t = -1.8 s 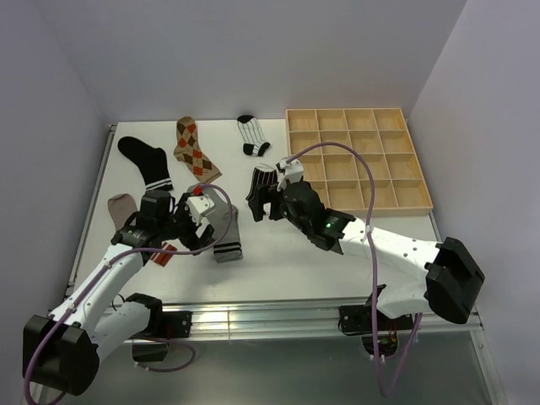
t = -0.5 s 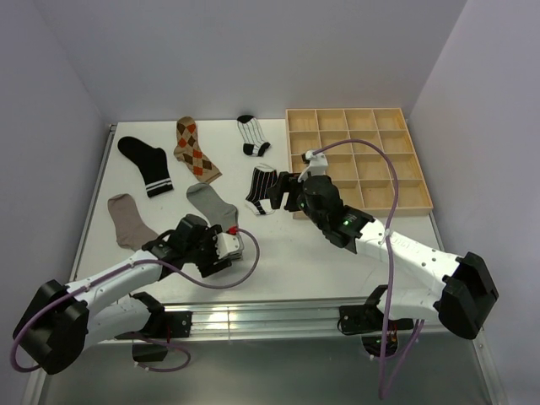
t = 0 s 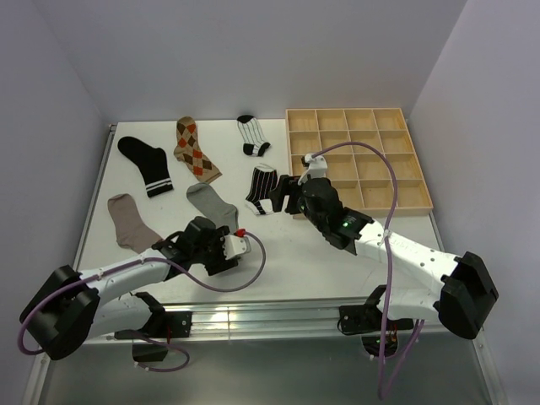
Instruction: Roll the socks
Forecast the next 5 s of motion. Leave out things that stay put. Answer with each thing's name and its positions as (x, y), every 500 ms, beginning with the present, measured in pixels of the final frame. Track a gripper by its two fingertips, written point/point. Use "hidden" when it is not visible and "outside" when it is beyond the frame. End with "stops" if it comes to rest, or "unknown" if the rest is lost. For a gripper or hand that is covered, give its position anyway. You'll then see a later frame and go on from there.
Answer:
robot's left gripper: (223, 243)/(228, 263) (230, 252)/(231, 256) (235, 252)/(235, 253) (228, 259)/(228, 260) (227, 260)/(227, 260) (228, 259)/(228, 259) (228, 260)/(228, 260) (228, 260)/(228, 260) (230, 257)/(230, 258) (231, 246)/(232, 250) (217, 218)/(221, 225)
robot's right gripper: (270, 192)/(291, 191) (272, 195)/(290, 193) (273, 214)/(287, 210) (251, 243)/(260, 234) (234, 259)/(243, 248) (239, 266)/(248, 254) (233, 263)/(242, 250) (231, 260)/(236, 254) (234, 258)/(235, 258) (233, 257)/(233, 256) (245, 253)/(245, 253)

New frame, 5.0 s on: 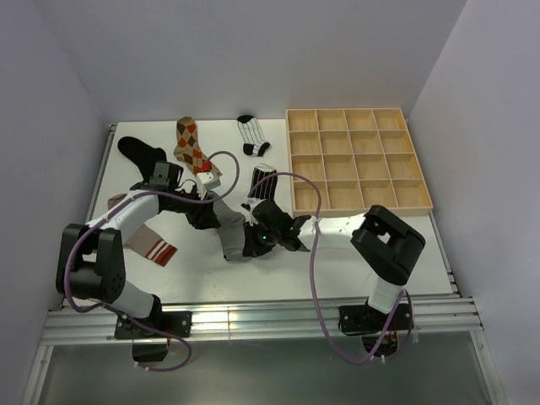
grey sock with black stripes: (227, 221) (225, 220) (224, 218) (224, 218) (225, 216) (227, 217) (228, 220) (228, 223) (227, 224) (225, 225) (220, 231)
robot's left gripper: (216, 217)/(221, 225) (207, 223)/(213, 238) (216, 229)/(221, 246) (219, 236)/(223, 253) (222, 242)/(223, 245) (222, 244)/(222, 245) (221, 253)/(221, 253) (218, 258)/(219, 259) (217, 259)/(218, 260) (217, 253)/(219, 255) (205, 213)/(209, 217)
robot's right gripper: (244, 254)/(244, 253) (234, 250)/(235, 250) (233, 251)/(234, 251) (233, 251)/(233, 251) (233, 250)/(235, 249) (250, 248)/(259, 246) (233, 261)/(242, 253) (220, 271)/(228, 258) (223, 271)/(229, 260) (225, 261)/(225, 261) (229, 266)/(229, 266)

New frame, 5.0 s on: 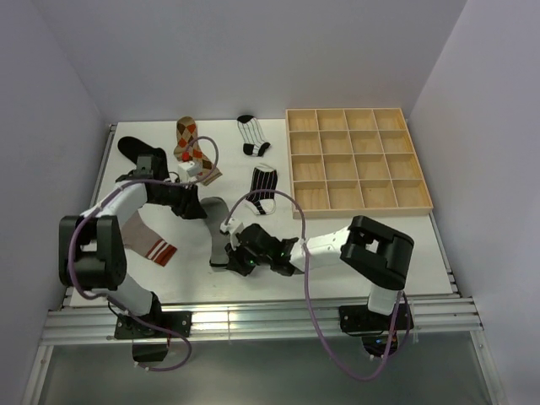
robot's left gripper: (203, 212)/(207, 216) (203, 221)/(209, 234) (216, 235)/(219, 255) (223, 242)/(224, 262) (223, 248)/(224, 267) (226, 254)/(226, 260) (225, 258)/(225, 260) (217, 258)/(217, 259) stops
robot's right gripper: (229, 265)/(229, 265) (227, 258)/(227, 258) (230, 260)/(230, 260) (231, 260)/(231, 260) (232, 259)/(232, 259) (232, 259)/(232, 259) (244, 255)/(251, 254) (239, 253)/(247, 247) (216, 267)/(224, 255) (215, 269)/(223, 254) (217, 260)/(219, 255)

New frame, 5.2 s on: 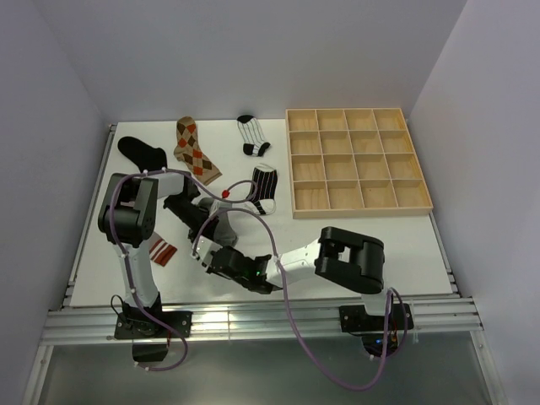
robot's left gripper: (214, 253)/(214, 256) (209, 218)/(211, 223) (186, 202)/(193, 211) (211, 229)/(215, 246) (214, 235)/(218, 256) (219, 246)/(220, 267) (223, 250)/(224, 263) (227, 253)/(227, 255) (222, 251)/(222, 253) (219, 258)/(219, 259) (218, 260)/(217, 261)
robot's right gripper: (217, 260)/(219, 256) (220, 266)/(222, 262) (226, 260)/(228, 258) (224, 259)/(226, 258) (225, 260)/(228, 260) (226, 259)/(228, 259) (225, 258)/(227, 258) (232, 253)/(242, 252) (253, 247)/(265, 244) (226, 260)/(238, 245) (215, 267)/(226, 251)

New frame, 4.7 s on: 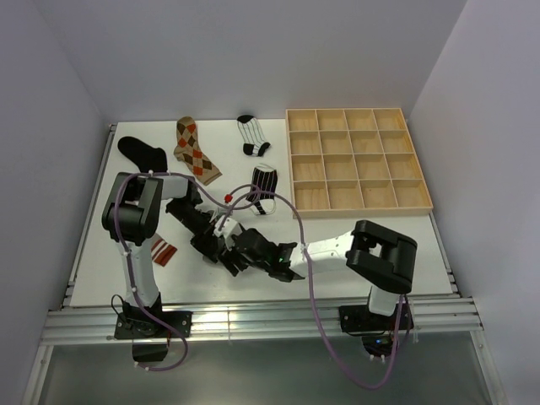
grey sock with black stripes: (219, 234) (218, 234) (218, 234) (216, 237) (213, 238) (213, 238) (213, 238) (214, 237) (216, 238) (218, 243) (219, 247)
robot's left gripper: (218, 260)/(218, 260) (218, 260)/(217, 261) (219, 245)/(218, 249) (203, 196)/(207, 201) (190, 188)/(198, 197) (208, 232)/(211, 248) (217, 245)/(218, 263) (218, 245)/(220, 262) (224, 254)/(224, 256) (224, 258)/(224, 260) (224, 263)/(223, 265)
robot's right gripper: (221, 261)/(233, 245) (219, 265)/(226, 255) (222, 261)/(224, 258) (223, 261)/(225, 259) (225, 258)/(226, 256) (226, 257)/(228, 256) (226, 257)/(228, 256) (226, 258)/(227, 257) (232, 258)/(238, 255) (228, 234)/(239, 231) (219, 225)/(231, 222)

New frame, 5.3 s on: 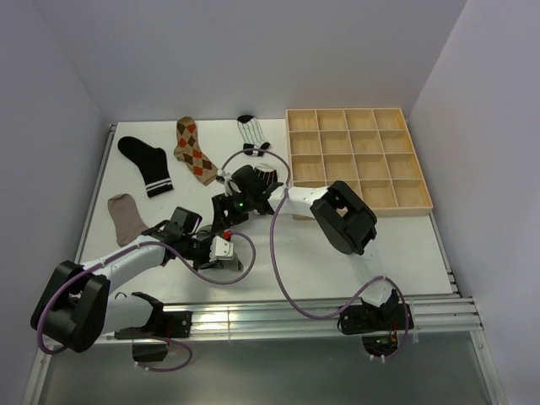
grey sock with black stripes: (219, 247) (223, 247) (229, 246) (233, 245) (233, 247) (231, 250) (229, 250) (227, 249) (224, 248) stops
robot's left gripper: (224, 263)/(224, 266) (225, 264)/(225, 266) (227, 258)/(226, 261) (229, 260)/(229, 263) (228, 258)/(228, 260) (228, 261)/(228, 263) (227, 265)/(227, 265) (227, 265)/(227, 265) (226, 266)/(226, 266) (224, 265)/(224, 266) (218, 242)/(218, 246)
robot's right gripper: (212, 232)/(224, 227) (218, 232)/(219, 232) (236, 226)/(237, 226) (242, 222)/(243, 222) (243, 220)/(244, 220) (257, 223)/(266, 222) (239, 260)/(251, 249) (229, 271)/(239, 253) (228, 274)/(234, 256) (229, 266)/(230, 261) (228, 263)/(229, 259)

